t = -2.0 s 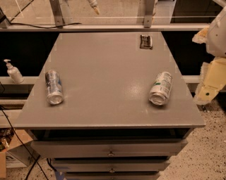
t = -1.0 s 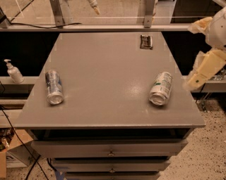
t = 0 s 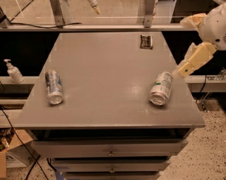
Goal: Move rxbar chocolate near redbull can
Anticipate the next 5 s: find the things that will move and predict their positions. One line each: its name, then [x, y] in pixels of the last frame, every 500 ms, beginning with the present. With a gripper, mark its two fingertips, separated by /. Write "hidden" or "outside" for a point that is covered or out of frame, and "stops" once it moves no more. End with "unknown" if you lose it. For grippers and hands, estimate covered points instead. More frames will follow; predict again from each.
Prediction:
robot gripper: [173, 75]/[180, 22] [155, 70]/[166, 26] [144, 63]/[157, 27] [138, 56]/[152, 26] [136, 53]/[151, 25] [130, 49]/[149, 24] [125, 45]/[148, 23] [126, 44]/[150, 27] [131, 45]/[152, 34] [130, 45]/[151, 35] [129, 48]/[150, 36]

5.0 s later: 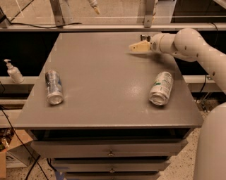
black rxbar chocolate bar: [146, 42] [146, 42] [145, 41] [140, 40] [135, 39] [132, 31] [129, 25] [126, 29] [117, 41] [109, 53] [104, 59]
robot gripper: [129, 48]/[150, 36] [130, 48]/[148, 37] [132, 46]/[145, 37] [132, 44]/[142, 37] [132, 41]/[138, 36] [129, 34]/[136, 29] [126, 30]/[133, 22] [123, 34]/[130, 25] [115, 47]/[120, 35] [107, 58]/[111, 45] [103, 65]/[105, 51]

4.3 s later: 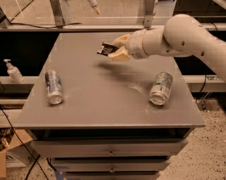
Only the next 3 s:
black rxbar chocolate bar: [110, 51] [105, 57] [100, 63] [94, 72] [86, 84] [82, 88] [80, 90]
robot gripper: [109, 56]/[113, 43] [105, 63]/[107, 49] [100, 69]/[102, 55] [95, 77]/[94, 63] [88, 88]/[85, 74] [85, 94]/[82, 77] [84, 97]/[80, 76]

